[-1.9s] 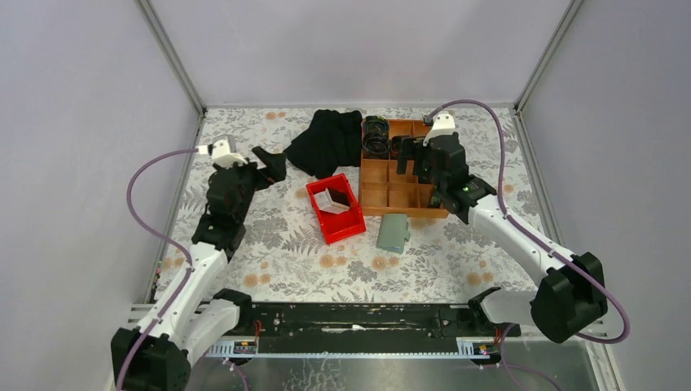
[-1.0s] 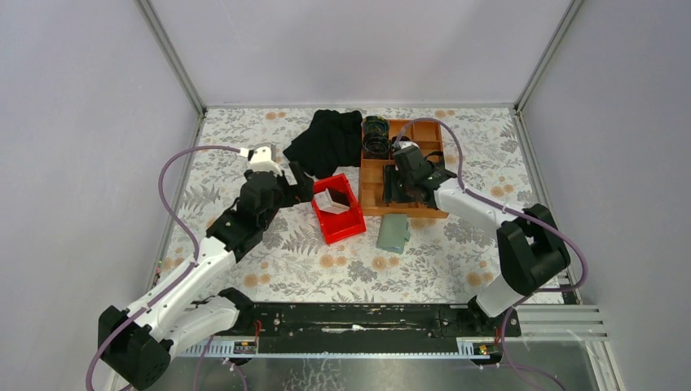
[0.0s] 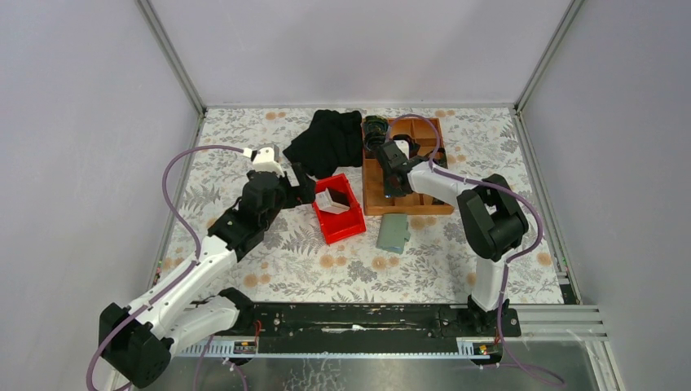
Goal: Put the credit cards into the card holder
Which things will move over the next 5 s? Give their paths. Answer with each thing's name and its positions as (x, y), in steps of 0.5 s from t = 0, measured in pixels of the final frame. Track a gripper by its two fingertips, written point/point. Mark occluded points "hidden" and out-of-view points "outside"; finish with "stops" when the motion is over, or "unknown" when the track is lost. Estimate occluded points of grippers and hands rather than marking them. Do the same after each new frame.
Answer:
orange wooden compartment tray: (408, 166) (410, 154) (411, 142) (405, 129) (376, 121) (318, 142) (268, 175) (251, 187) (242, 190) (237, 191) (234, 191)
robot's left gripper: (286, 186)/(315, 182) (285, 186)/(314, 182) (282, 180)/(312, 176) (278, 175)/(308, 170) (265, 172)/(296, 165) (232, 177)/(261, 160) (207, 193)/(233, 171) (197, 198)/(221, 173) (196, 199)/(219, 174) (204, 197)/(227, 171) (236, 190)/(260, 168)
robot's right gripper: (395, 194)/(395, 194) (402, 175)/(402, 175) (400, 154)/(400, 154) (395, 140)/(395, 140) (366, 130)/(366, 130) (310, 158)/(310, 158) (267, 191)/(267, 191) (256, 203)/(256, 203) (247, 206)/(247, 206) (255, 195)/(267, 183) (302, 160)/(320, 150)

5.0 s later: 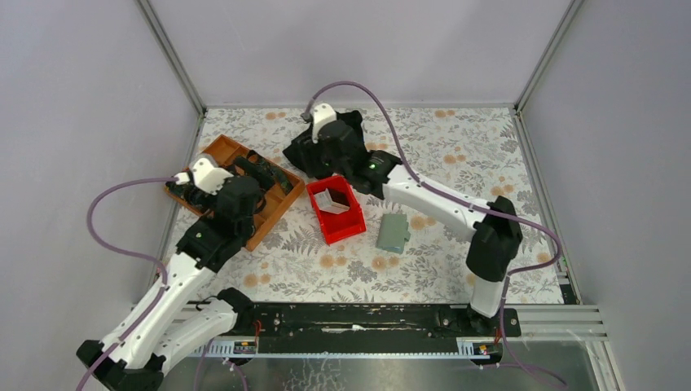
black credit card: (338, 197) (338, 197) (338, 197) (338, 197) (338, 197) (338, 197) (338, 197) (338, 197) (338, 197) (343, 185) (349, 221)
robot's left gripper: (237, 190)/(261, 168) (283, 210)/(306, 194) (292, 214)/(315, 198) (291, 217)/(314, 201) (290, 217)/(311, 201) (290, 215)/(311, 199) (292, 215)/(313, 199) (294, 214)/(314, 198) (292, 205)/(313, 189) (311, 189)/(330, 185) (328, 199)/(338, 201)
robot's right gripper: (303, 160)/(321, 150) (328, 192)/(344, 183) (327, 204)/(342, 196) (328, 200)/(341, 196) (328, 195)/(332, 194) (328, 192)/(330, 191) (340, 184)/(341, 184) (342, 187)/(342, 187) (344, 185)/(344, 185) (345, 174)/(345, 174) (356, 218)/(356, 218)

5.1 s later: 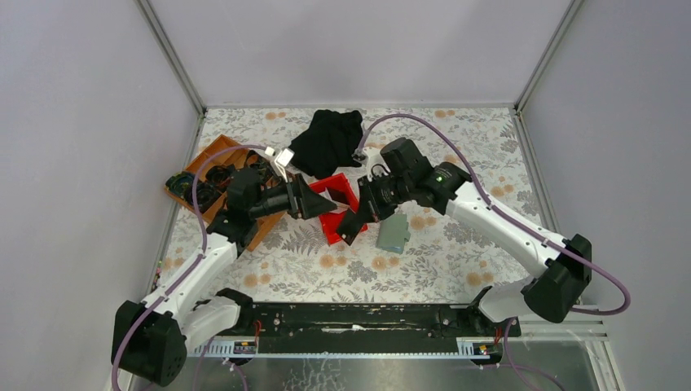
black credit card: (350, 227) (344, 235) (335, 239) (336, 234) (341, 225) (347, 207) (353, 205) (359, 205) (395, 216) (409, 237) (416, 255)
robot's left gripper: (329, 202)/(337, 204) (332, 220)/(336, 222) (334, 226)/(335, 227) (336, 228)/(336, 228) (340, 219)/(340, 219) (345, 201)/(345, 201) (351, 200)/(351, 200) (349, 205)/(351, 199) (357, 217)/(365, 212) (372, 238)/(381, 238) (364, 243)/(374, 243)
robot's right gripper: (355, 220)/(355, 220) (351, 228)/(351, 228) (343, 228)/(343, 228) (344, 224)/(344, 224) (349, 210)/(356, 209) (357, 217)/(366, 217) (355, 209)/(359, 209) (359, 209)/(359, 209) (395, 218)/(395, 218) (418, 243)/(418, 243) (417, 259)/(417, 259)

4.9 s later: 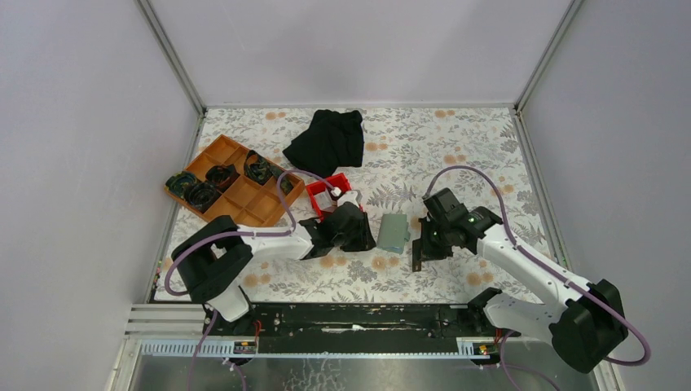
black credit card: (417, 255) (409, 254) (408, 247) (410, 240) (410, 234) (409, 229) (407, 228) (407, 227) (405, 225) stops
robot's right gripper: (418, 259)/(418, 259) (409, 257)/(409, 257) (407, 250)/(407, 250) (414, 243)/(414, 243) (410, 235)/(410, 235) (410, 230)/(410, 230) (408, 230)/(408, 230) (407, 230)/(407, 230) (406, 227)/(406, 227) stops

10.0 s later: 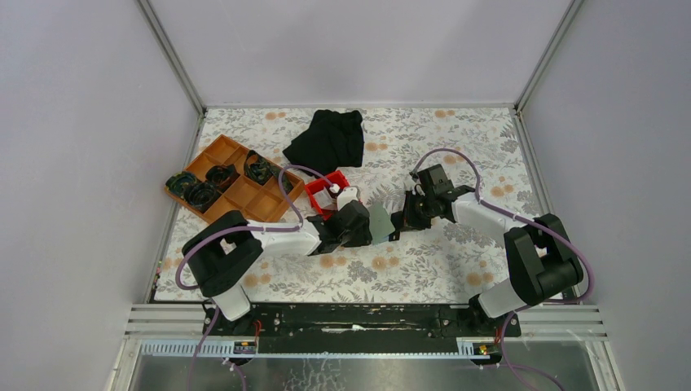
black credit card: (396, 226) (391, 225) (389, 223) (383, 218) (380, 219) (377, 219) (384, 215) (395, 212) (401, 212) (407, 212) (414, 212)
green card holder: (380, 224) (379, 223) (378, 221) (377, 220) (375, 217) (374, 214) (384, 210) (395, 207) (396, 205) stops
robot's left gripper: (358, 238)/(369, 237) (355, 239)/(366, 238) (349, 241)/(361, 240) (354, 237)/(365, 236) (354, 237)/(365, 236) (353, 238)/(363, 237) (342, 245)/(352, 244) (340, 246)/(351, 246) (347, 243)/(358, 243) (350, 248)/(361, 248) (351, 250)/(362, 251)
robot's right gripper: (396, 229)/(396, 229) (390, 227)/(390, 227) (386, 226)/(386, 226) (382, 222)/(382, 222) (370, 221)/(370, 221) (375, 218)/(375, 218) (383, 215)/(383, 215) (406, 208)/(406, 208) (417, 216)/(417, 216) (405, 213)/(405, 213) (419, 212)/(419, 212)

